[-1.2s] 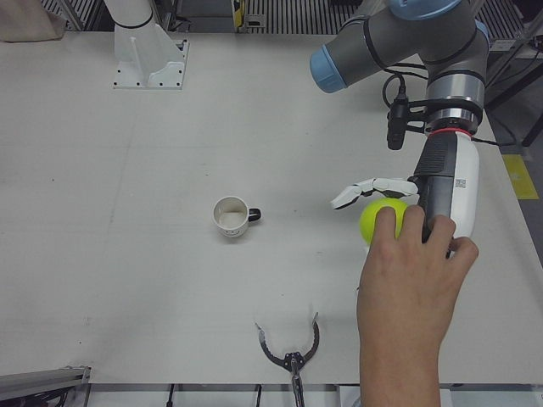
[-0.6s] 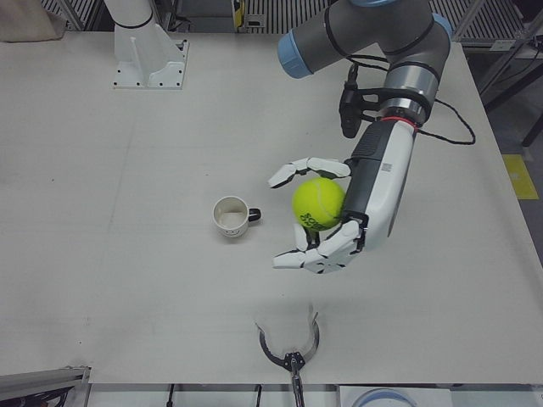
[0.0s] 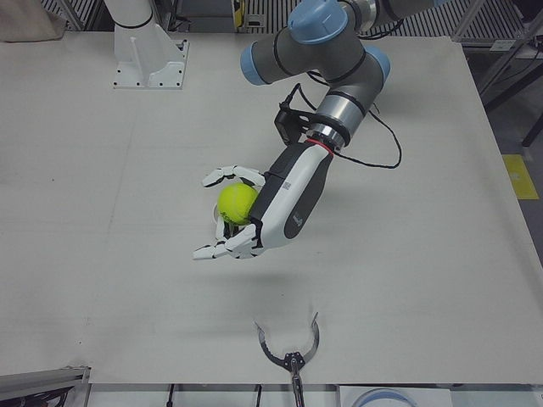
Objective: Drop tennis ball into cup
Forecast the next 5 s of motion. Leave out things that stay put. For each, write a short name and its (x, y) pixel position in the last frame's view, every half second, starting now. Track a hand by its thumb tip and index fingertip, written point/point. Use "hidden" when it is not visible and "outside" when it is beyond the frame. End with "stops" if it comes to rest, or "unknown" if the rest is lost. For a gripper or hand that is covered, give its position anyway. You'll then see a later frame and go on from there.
yellow tennis ball: (238, 204) (227, 194) (216, 184) (215, 185) (215, 187) (215, 188) (223, 203) (232, 218) stops
robot hand: (203, 183)/(193, 255) (197, 173)/(186, 237) (192, 163)/(179, 218) (191, 164)/(182, 228) (190, 165)/(185, 239) (189, 166)/(189, 250) (187, 164)/(185, 248) (185, 161)/(182, 247) (240, 186)/(276, 294) (298, 212)/(376, 343) (329, 226)/(430, 370)

